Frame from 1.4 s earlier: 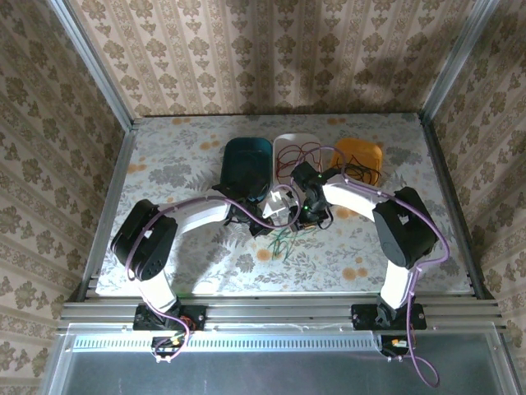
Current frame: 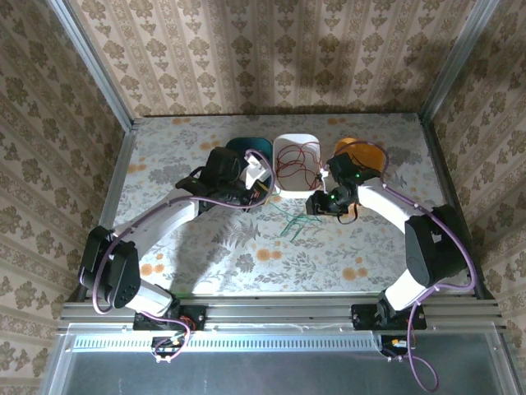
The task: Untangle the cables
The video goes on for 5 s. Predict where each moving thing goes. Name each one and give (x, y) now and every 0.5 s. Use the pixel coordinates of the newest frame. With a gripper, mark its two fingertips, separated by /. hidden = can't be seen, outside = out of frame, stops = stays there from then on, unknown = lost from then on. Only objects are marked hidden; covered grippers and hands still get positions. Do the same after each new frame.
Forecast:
green cable: (291, 213) (289, 202) (284, 189) (265, 176) (246, 164) (249, 165) (253, 166) stops
robot's left gripper: (270, 194)/(271, 195) (273, 194)/(273, 194) (264, 179)/(265, 179) (256, 166)/(257, 166) (229, 164)/(230, 164) (229, 168)/(230, 168) (238, 171)/(238, 171) (233, 169)/(246, 167) (260, 163)/(277, 172) (284, 220)/(291, 234) (295, 222)/(296, 224)
robot's right gripper: (309, 212)/(320, 212) (318, 197)/(331, 198) (304, 178)/(320, 180) (309, 153)/(324, 156) (332, 144)/(349, 151) (331, 154)/(350, 160) (326, 160)/(345, 165) (310, 175)/(330, 177) (317, 176)/(337, 178) (332, 176)/(351, 182) (335, 177)/(355, 182)

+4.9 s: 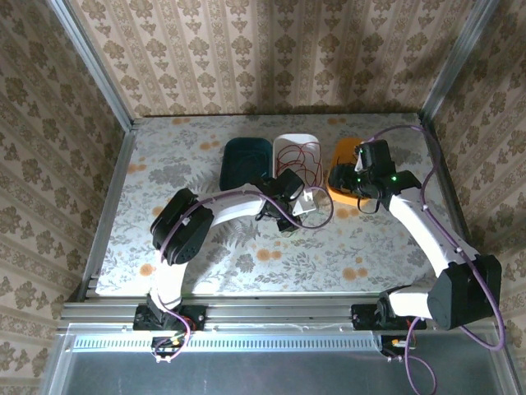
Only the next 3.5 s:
green cable: (298, 222) (288, 211) (258, 176) (251, 168) stops
robot's left gripper: (295, 220)/(297, 225) (292, 210)/(292, 210) (246, 159)/(250, 160) (186, 151)/(216, 151) (150, 195)/(179, 193) (150, 196)/(179, 193) (153, 190)/(181, 188) (153, 190)/(181, 188)
robot's right gripper: (334, 177)/(354, 183) (337, 179)/(357, 185) (335, 178)/(354, 185) (354, 177)/(377, 184) (356, 181)/(386, 184) stops

